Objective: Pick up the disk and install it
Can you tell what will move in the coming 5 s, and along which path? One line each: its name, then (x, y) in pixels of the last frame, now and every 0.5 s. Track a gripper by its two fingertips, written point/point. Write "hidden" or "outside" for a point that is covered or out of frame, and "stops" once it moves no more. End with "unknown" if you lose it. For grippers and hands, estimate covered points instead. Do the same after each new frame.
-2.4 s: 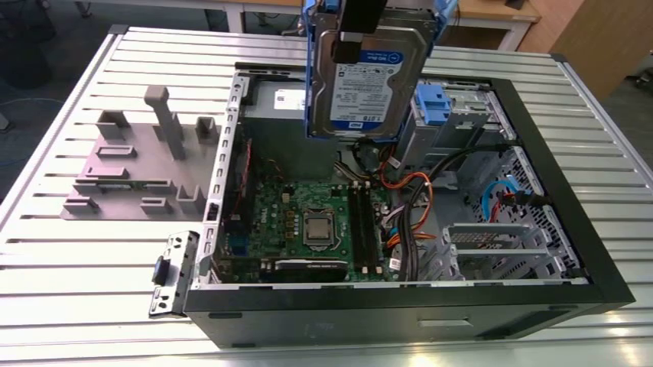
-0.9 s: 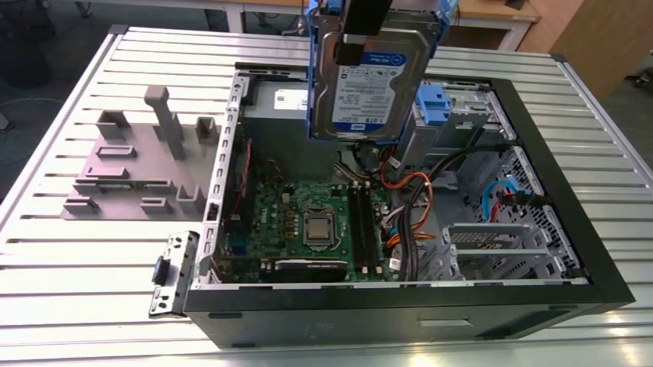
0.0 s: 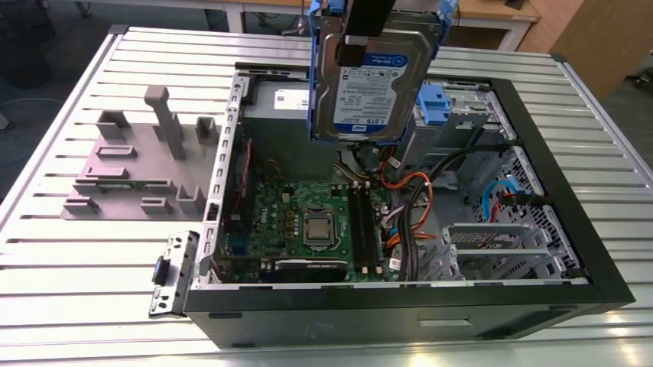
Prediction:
hard disk in blue caddy: (373, 75) (375, 76) (378, 79) (383, 83) (391, 88) (400, 93) (408, 99) (412, 101) (415, 102) (418, 104) (421, 108)
gripper: (347, 45)/(349, 63) (348, 45)/(350, 63) (349, 46)/(350, 64) (356, 52)/(358, 70) (377, 65)/(381, 84) (382, 68)/(386, 87) (385, 69)/(389, 88) (387, 70)/(391, 89) (390, 72)/(394, 91) (392, 73)/(396, 93) (394, 77)/(398, 98)

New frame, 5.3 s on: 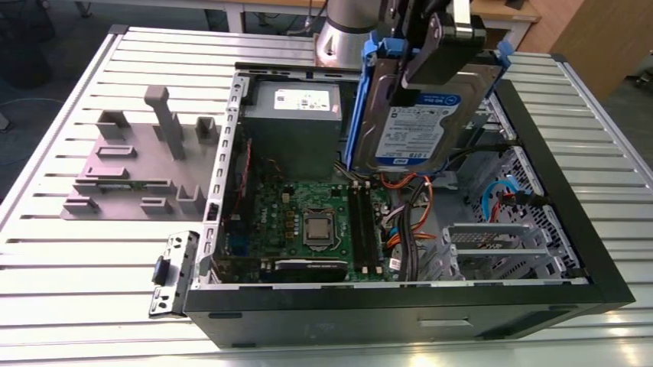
hard disk in blue caddy: (422, 111) (424, 114) (425, 115) (428, 116) (430, 116) (432, 116) (434, 116) (436, 116) (438, 117) stops
gripper: (395, 80)/(399, 101) (396, 84)/(401, 105) (397, 86)/(402, 107) (399, 86)/(404, 108) (402, 86)/(407, 108) (405, 87)/(410, 108) (407, 87)/(412, 108) (409, 87)/(414, 109) (411, 87)/(416, 109) stops

